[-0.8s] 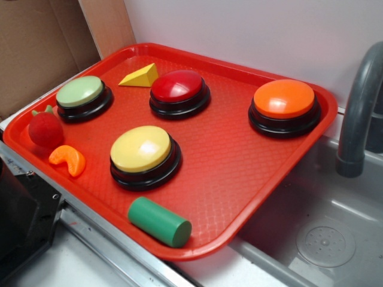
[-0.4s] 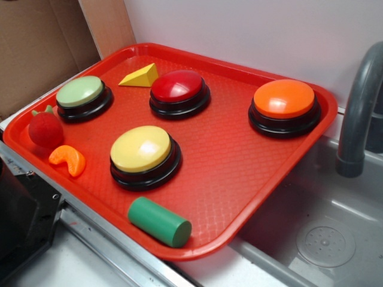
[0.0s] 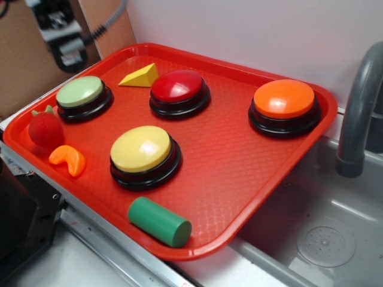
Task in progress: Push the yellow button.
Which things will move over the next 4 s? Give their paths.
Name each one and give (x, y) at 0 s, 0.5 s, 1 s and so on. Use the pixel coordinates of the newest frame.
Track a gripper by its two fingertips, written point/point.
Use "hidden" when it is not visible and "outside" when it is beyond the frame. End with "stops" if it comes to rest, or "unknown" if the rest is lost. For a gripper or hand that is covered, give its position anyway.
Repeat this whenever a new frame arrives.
robot's right gripper: (62, 39)/(79, 66) (122, 100)/(134, 133) (163, 125)/(178, 158) (138, 141)/(151, 174) (133, 144)/(149, 177) (133, 144)/(149, 177) (108, 125)/(125, 157) (94, 99)/(115, 129) (93, 89)/(115, 116)

